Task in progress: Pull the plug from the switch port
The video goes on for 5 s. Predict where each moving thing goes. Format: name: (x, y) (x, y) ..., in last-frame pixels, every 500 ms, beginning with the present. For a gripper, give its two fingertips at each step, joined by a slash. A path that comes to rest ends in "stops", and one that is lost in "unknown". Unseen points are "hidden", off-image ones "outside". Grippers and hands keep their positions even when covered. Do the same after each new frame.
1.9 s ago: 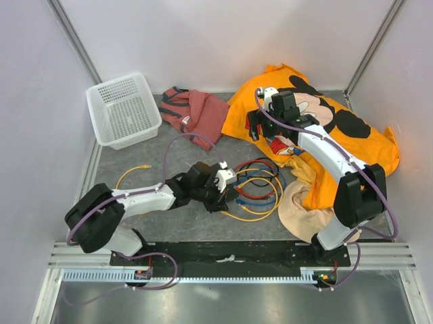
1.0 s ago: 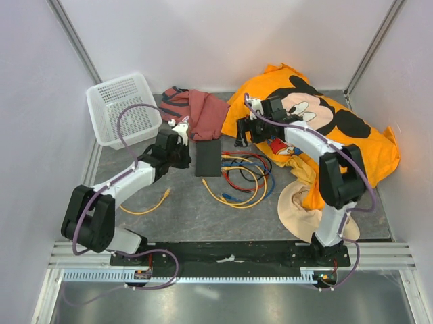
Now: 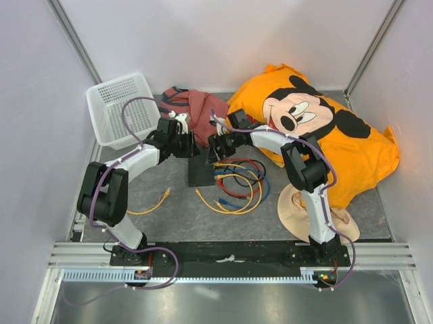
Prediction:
robot's left gripper: (192, 153)/(199, 153) (191, 147)/(198, 147) (194, 164)/(200, 163) (194, 163)/(200, 163) (194, 162)/(200, 162) (195, 161)/(201, 161) (195, 158)/(202, 158) stops
robot's right gripper: (207, 164)/(216, 159) (217, 146)/(225, 143) (213, 157)/(218, 156) (210, 164)/(214, 163) (211, 164)/(213, 163) (212, 164)/(213, 163) (212, 163)/(212, 163) (212, 163)/(213, 163) (214, 163)/(214, 163) (222, 162)/(222, 162) (227, 157)/(227, 157)

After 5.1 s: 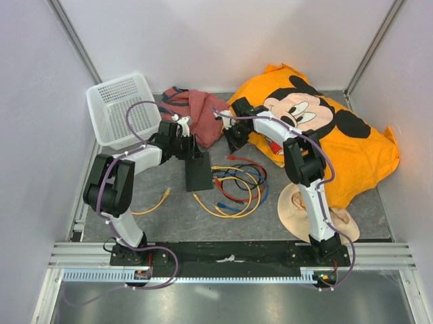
robot's left gripper: (196, 156)/(202, 156) (196, 154)/(202, 154) (196, 153)/(202, 153) (196, 153)/(202, 153) (196, 153)/(202, 153) (196, 153)/(203, 153) (192, 157)/(196, 157) (182, 182)/(183, 182) (188, 155)/(189, 155) (194, 153)/(195, 153) (201, 168)/(202, 168)
robot's right gripper: (232, 153)/(232, 153) (244, 151)/(247, 148) (238, 159)/(243, 156) (245, 153)/(245, 153) (259, 134)/(259, 134) (242, 143)/(247, 138) (223, 162)/(227, 158) (214, 166)/(218, 164) (211, 166)/(216, 165) (218, 161)/(223, 162) (219, 162)/(222, 162)

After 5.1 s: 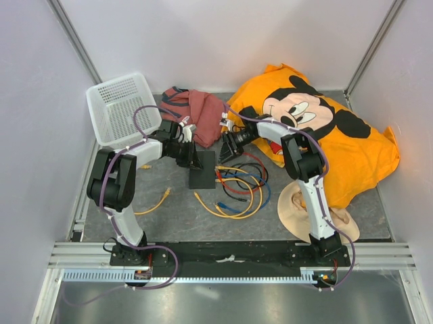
robot's right gripper: (218, 163)/(222, 163) (214, 167)/(217, 167) (215, 167)/(217, 167) (216, 168)/(217, 168) (217, 168)/(217, 168) (217, 168)/(218, 168) (218, 168)/(219, 168) (224, 167)/(224, 167) (236, 163)/(236, 163) (259, 162)/(260, 162) (260, 155)/(260, 155)

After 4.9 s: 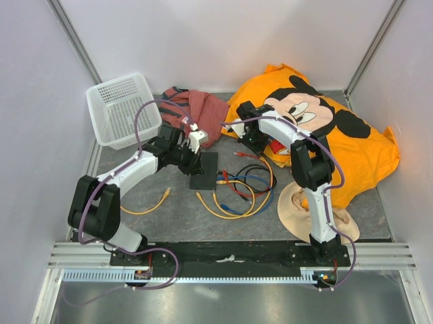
robot's left gripper: (202, 171)/(203, 172) (198, 189)/(198, 189) (194, 190)/(194, 190) (207, 178)/(207, 178) stops
robot's right gripper: (260, 155)/(260, 155) (259, 150)/(259, 149) (240, 149)/(246, 143) (223, 163)/(226, 161) (222, 170)/(226, 168) (234, 159)/(241, 154) (221, 154)/(226, 150) (219, 167)/(222, 165) (219, 170)/(223, 168) (218, 171)/(222, 169) (216, 173)/(220, 172)

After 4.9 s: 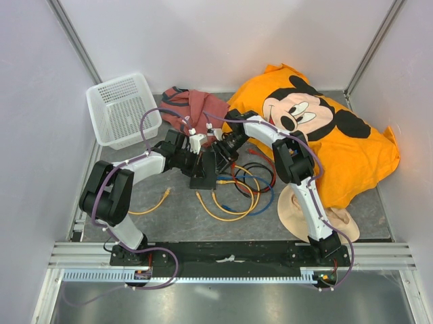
red ethernet cable: (254, 172) (254, 172) (254, 172) (254, 172) (254, 172) (257, 177) (259, 182) (266, 182) (270, 182) stops
black ethernet cable: (248, 180) (248, 180) (248, 180) (248, 180) (249, 180) (253, 183) (257, 185) (267, 184) (272, 183) stops
yellow ethernet cable: (237, 188) (237, 188) (237, 188) (237, 188) (237, 188) (237, 192) (237, 194) (243, 189) (252, 182) (258, 179) (256, 180)
robot's right gripper: (216, 173)/(220, 172) (218, 173)/(220, 172) (219, 173)/(220, 172) (219, 173)/(220, 173) (220, 173)/(221, 173) (224, 175)/(225, 174) (232, 179)/(232, 179) (250, 169)/(250, 169) (278, 160)/(278, 160) (264, 153)/(273, 145) (227, 169)/(233, 165)

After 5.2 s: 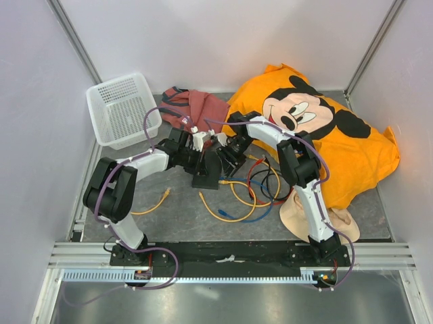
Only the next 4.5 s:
robot's right gripper: (225, 178)/(230, 175) (221, 181)/(225, 179) (221, 180)/(224, 180) stops

